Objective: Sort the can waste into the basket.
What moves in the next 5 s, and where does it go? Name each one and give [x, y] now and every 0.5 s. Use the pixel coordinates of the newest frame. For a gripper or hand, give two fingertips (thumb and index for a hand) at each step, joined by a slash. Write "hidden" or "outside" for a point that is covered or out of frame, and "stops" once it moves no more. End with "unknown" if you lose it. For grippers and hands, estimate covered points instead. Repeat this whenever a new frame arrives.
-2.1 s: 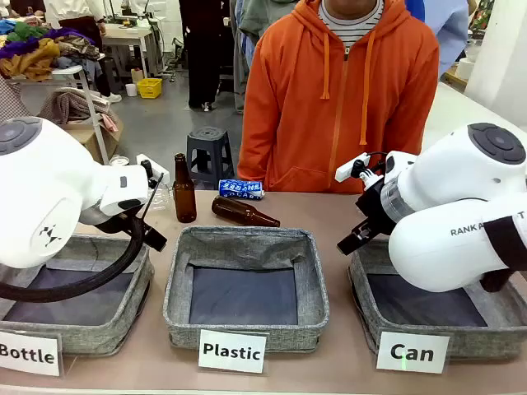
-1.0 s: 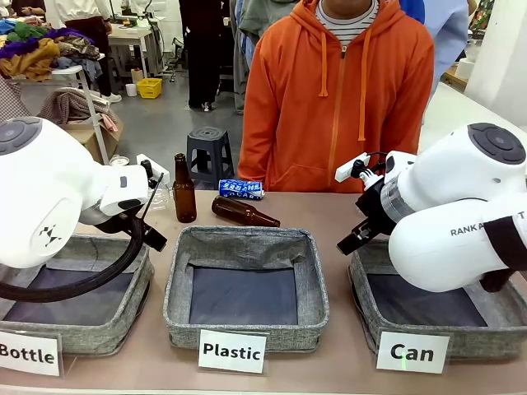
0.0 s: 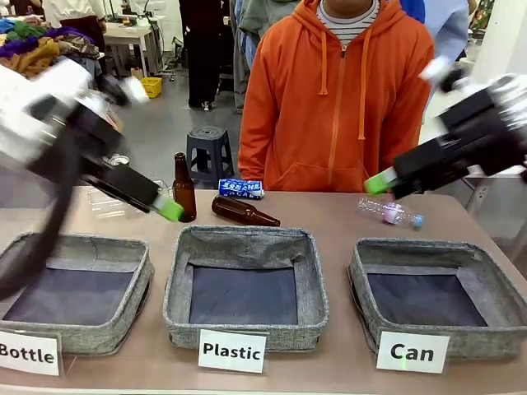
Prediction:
brown glass bottle: [245, 213] [245, 213] [245, 213] [245, 213] [246, 209] [247, 169] [198, 172] [149, 215] [122, 261] [101, 297] [101, 297]
hand on the left: outside [289, 141]/[288, 151] [273, 150]/[267, 161] [254, 198]/[237, 216] [248, 199]/[239, 219] [248, 158]/[237, 180] [207, 167]/[181, 180] [166, 206]/[130, 211] [141, 237]/[105, 238] [134, 255]/[98, 254] [192, 220]/[170, 223]
robot's left gripper: [179, 218]/[155, 210] outside outside outside outside [30, 127]/[29, 144] [45, 130]/[41, 143] [8, 133]/[20, 143] outside outside [8, 147]/[17, 143]
robot's right gripper: [390, 195]/[368, 188] outside outside outside stops

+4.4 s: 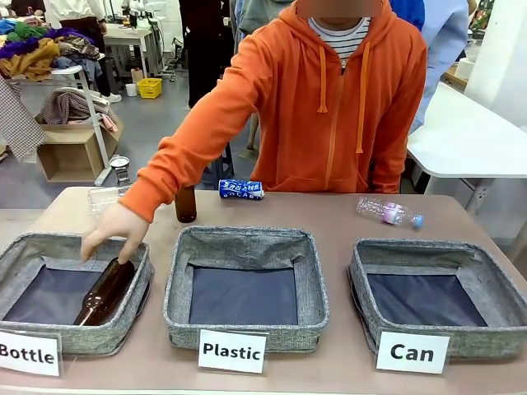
small plastic bottle with blue cap: [390, 212] [390, 212] [390, 212] [390, 212] [390, 212] [390, 212] [390, 212] [390, 212] [390, 212] [372, 215] [342, 219]
black and silver can: [123, 175] [123, 175] [123, 175] [123, 175] [123, 175] [123, 175] [123, 175] [123, 175] [125, 175] [100, 166] [58, 153]
hand on the left: [122, 262]/[84, 260] [180, 227]/[156, 229] [239, 191]/[227, 199] [274, 170]/[270, 180] outside outside outside outside outside outside outside
hand on the right: outside outside outside outside outside outside outside [371, 178]/[380, 198] [380, 205]/[388, 217] [364, 214]/[371, 226] [333, 210]/[337, 229]
robot's left gripper: outside outside [63, 167]/[63, 155] [80, 178]/[80, 162] [79, 175]/[78, 159] [104, 173]/[101, 156] [113, 180]/[111, 164] [123, 180]/[123, 166] [131, 176]/[131, 172] [134, 179]/[135, 174] [112, 160]/[113, 154]

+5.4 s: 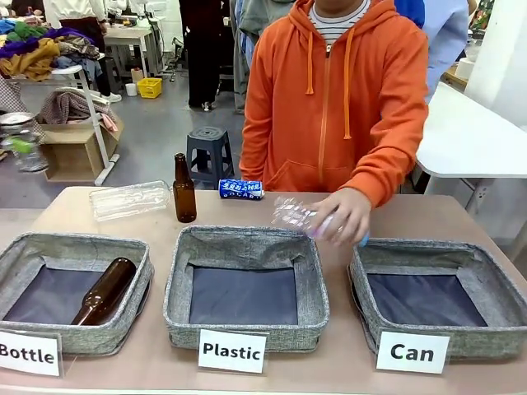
small plastic bottle with blue cap: [319, 223] [269, 267] [226, 293] [225, 281] [227, 295] [228, 307] [228, 309] stops
black and silver can: [24, 142] [1, 252] [3, 231] [126, 203] [230, 204] [326, 210] [387, 238] [423, 254] [425, 280] [428, 306] [428, 306]
hand on the right: [309, 207]/[310, 231] [249, 249]/[262, 281] [267, 251]/[282, 272] [343, 171]/[350, 176] outside outside outside outside outside outside outside
robot's left gripper: [26, 153]/[35, 144] outside outside/[7, 220] [130, 216]/[142, 203] [184, 215]/[194, 202] [358, 218]/[364, 203] [424, 262]/[427, 248] [428, 266]/[432, 252] [424, 277]/[434, 242] [444, 285]/[455, 247] [438, 273]/[435, 235]

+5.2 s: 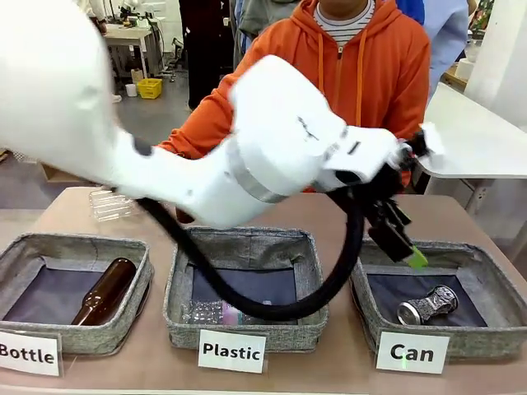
large clear plastic bottle: [133, 201] [134, 198] [156, 118] [212, 119] [245, 201] [244, 249] [240, 281] stops
hand on the left: outside [138, 197]/[108, 188] [161, 106]/[138, 119] [226, 123]/[204, 123] [268, 194]/[244, 211] [267, 210]/[245, 222] [257, 184]/[244, 192] [278, 138]/[278, 149] outside outside [268, 189]/[259, 193]
robot's left gripper: [422, 264]/[410, 226] [277, 179]/[267, 158] outside/[2, 131] outside outside outside outside outside [116, 156]/[134, 128] [175, 167]/[190, 133] [157, 159]/[173, 125]
robot's right gripper: outside outside [473, 207]/[460, 178] [431, 192]/[441, 151] [425, 194]/[432, 154] stops

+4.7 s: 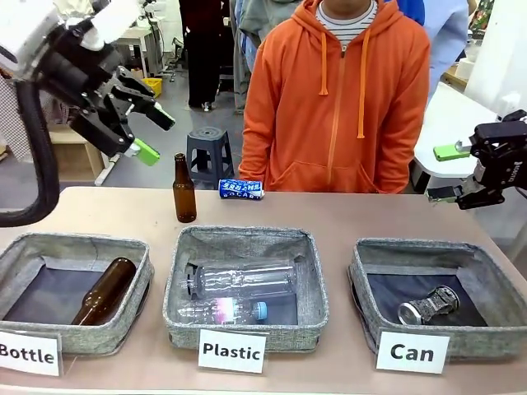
brown glass bottle: [184, 190] [184, 190] [184, 190] [184, 190] [184, 190] [187, 181] [158, 165] [87, 213] [73, 246] [75, 271] [77, 291]
hand on the left: outside [268, 189]/[259, 193] [257, 148]/[252, 156] [222, 155]/[196, 167] [199, 191]/[171, 201] [200, 195]/[182, 199] [171, 181]/[147, 174] [111, 225]/[59, 214] [123, 213]/[80, 206] [156, 183]/[131, 182] [182, 160]/[171, 163]
robot's left gripper: [159, 161]/[175, 127] [161, 142]/[174, 113] [163, 97]/[178, 79] outside outside [24, 78]/[39, 59] [13, 59]/[37, 45] outside outside outside outside

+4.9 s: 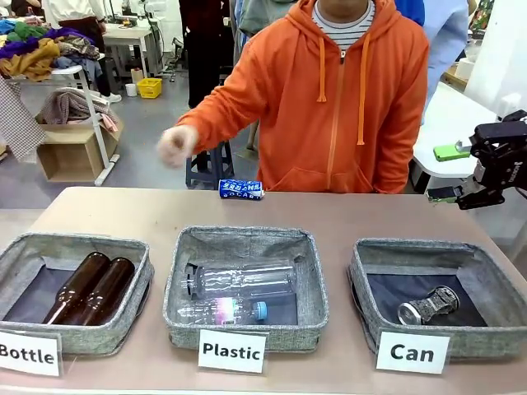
robot's left gripper: outside [11, 67]/[12, 56] [144, 97]/[135, 87] [219, 151]/[225, 137] [240, 174]/[249, 155] [241, 178]/[249, 160] [237, 190]/[245, 172] [237, 195]/[242, 176] [232, 203]/[237, 184] [233, 205]/[237, 191] [234, 204]/[236, 196]

